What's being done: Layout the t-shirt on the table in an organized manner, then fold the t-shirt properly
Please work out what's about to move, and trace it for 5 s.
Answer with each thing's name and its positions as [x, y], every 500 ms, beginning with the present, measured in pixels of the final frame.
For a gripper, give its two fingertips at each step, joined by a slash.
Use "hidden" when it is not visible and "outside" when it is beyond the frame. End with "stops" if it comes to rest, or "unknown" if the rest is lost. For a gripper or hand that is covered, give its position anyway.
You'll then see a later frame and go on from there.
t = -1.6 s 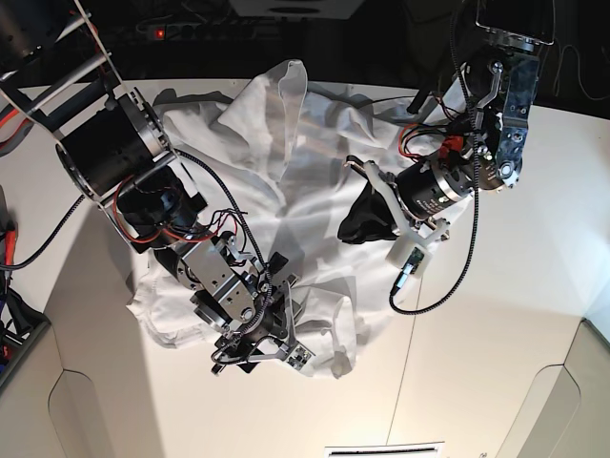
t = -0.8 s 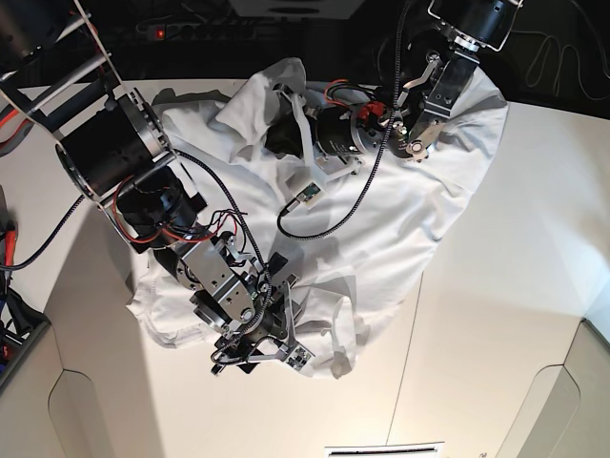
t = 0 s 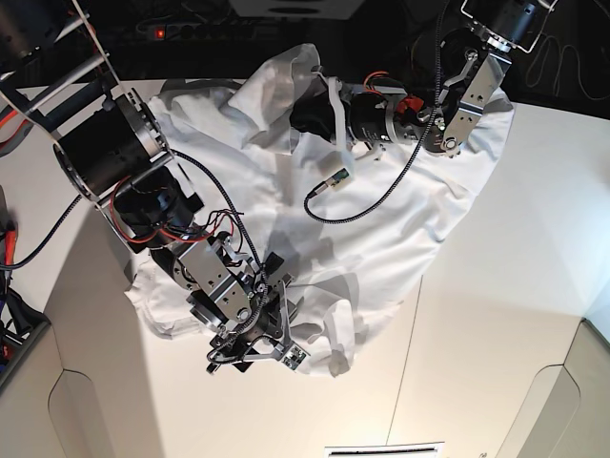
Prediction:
white t-shirt: [301, 203] [294, 203] [288, 202] [287, 202] [286, 202] [286, 202] [285, 202] [285, 202] [286, 201] [292, 197] [293, 194]
robot's left gripper: [302, 106]/[300, 103] [302, 105]/[300, 102] [303, 105]/[301, 102] [303, 104]/[301, 102] [303, 104]/[301, 102] [303, 104]/[301, 101] [303, 104]/[301, 101] [303, 104]/[301, 101] [303, 105]/[301, 102] [321, 91]/[319, 88] [323, 87]/[321, 83]
robot's right gripper: [280, 336]/[260, 358] [223, 371]/[222, 372] [198, 415]/[175, 429] [253, 385]/[253, 385] [236, 333]/[236, 333] [102, 450]/[101, 450] [232, 361]/[232, 361] [134, 356]/[134, 356] [210, 387]/[210, 387] [200, 342]/[200, 342] [133, 321]/[133, 321]

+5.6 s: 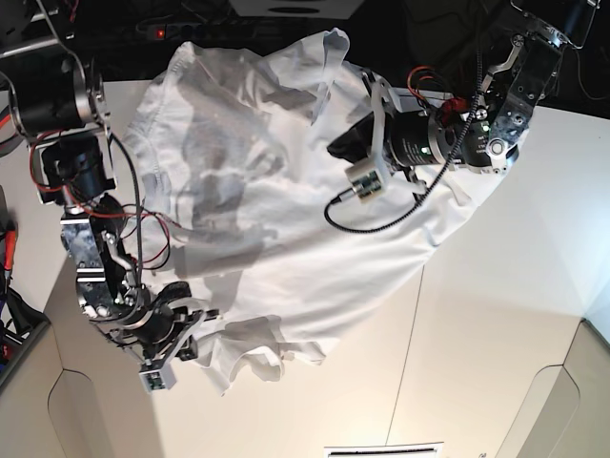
white t-shirt: [294, 194] [278, 196] [249, 200] [236, 200] [234, 201] [224, 205] [216, 207] [227, 199] [231, 199] stops
robot's left gripper: [339, 147]/[337, 144] [445, 254]/[432, 245] [450, 249]/[436, 239] [449, 198]/[424, 180] [440, 173]/[427, 165] [407, 251]/[406, 251] [378, 288]/[377, 287] [428, 190]/[427, 188] [476, 240]/[462, 224] [477, 207]/[458, 186] [459, 178]/[458, 178]
robot's right gripper: [188, 364]/[188, 364] [228, 241]/[227, 241] [148, 249]/[148, 249] stops

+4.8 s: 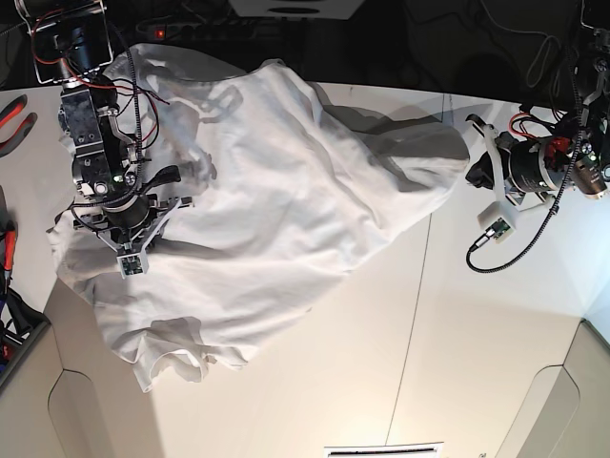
white t-shirt: [234, 199] [234, 199] [233, 199] [233, 196] [238, 191] [242, 187] [238, 184] [225, 174] [240, 177] [239, 180] [230, 185]
robot's left gripper: [472, 172]/[472, 172] [463, 205]/[442, 184] [462, 189]/[442, 169] [442, 152]/[440, 150] [471, 134]/[469, 132] [467, 142]/[465, 140] [467, 143]/[465, 141] [469, 140]/[467, 138] [511, 149]/[510, 147] [587, 174]/[586, 173] [527, 231]/[526, 230]
robot's right gripper: [150, 250]/[149, 250] [150, 249]/[149, 249] [150, 249]/[149, 249] [143, 248]/[143, 248] [127, 248]/[127, 248] [160, 345]/[159, 345] [222, 318]/[222, 318] [125, 308]/[125, 308] [128, 308]/[128, 308] [121, 306]/[121, 306] [130, 324]/[130, 324]

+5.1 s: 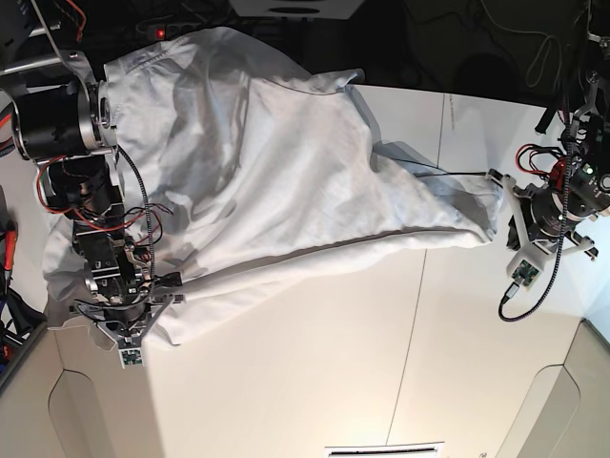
white t-shirt: [229, 186] [229, 186] [229, 186] [229, 186] [216, 192] [210, 194] [192, 198] [168, 200] [158, 197] stops
robot's left gripper: [513, 237]/[512, 236] [479, 302]/[464, 294] [545, 270]/[524, 262] [525, 202]/[506, 191] [497, 200]/[479, 190] [475, 204]/[474, 203] [372, 269]/[370, 267] [223, 196]/[222, 193] [83, 262]/[82, 259] [44, 330]/[43, 328] [48, 334]/[35, 296]
robot's right gripper: [137, 331]/[137, 331] [227, 361]/[227, 361] [209, 294]/[208, 294] [125, 229]/[125, 229] [116, 205]/[116, 205] [116, 207]/[116, 207] [120, 206]/[120, 206] [132, 206]/[132, 206] stops

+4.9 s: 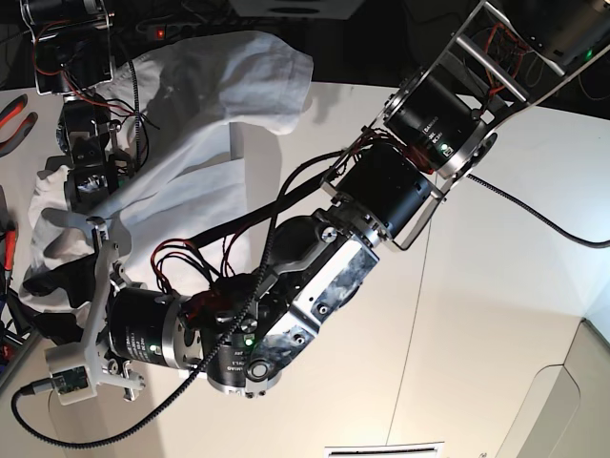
robot's left gripper: [45, 329]/[34, 291] [131, 360]/[114, 330] [272, 220]/[260, 199] [251, 221]/[235, 192] [232, 191]/[218, 160] [214, 196]/[213, 195] [239, 203]/[227, 171] [205, 206]/[191, 173] [235, 265]/[211, 237] [282, 223]/[267, 192] [265, 180]/[249, 150]

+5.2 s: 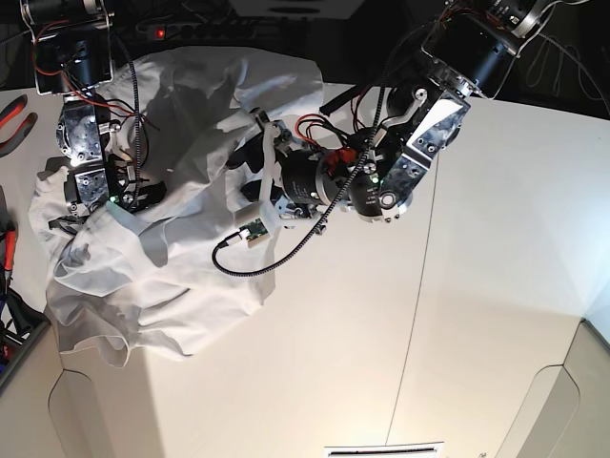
robot's left gripper: [249, 191]/[231, 163] [235, 249]/[209, 223] [224, 248]/[224, 247] [236, 297]/[229, 287] [334, 200]/[316, 175] [291, 175]/[275, 148] [268, 209]/[244, 185] [272, 227]/[246, 205] [242, 228]/[238, 225] [248, 320]/[246, 318] [241, 426]/[239, 424]

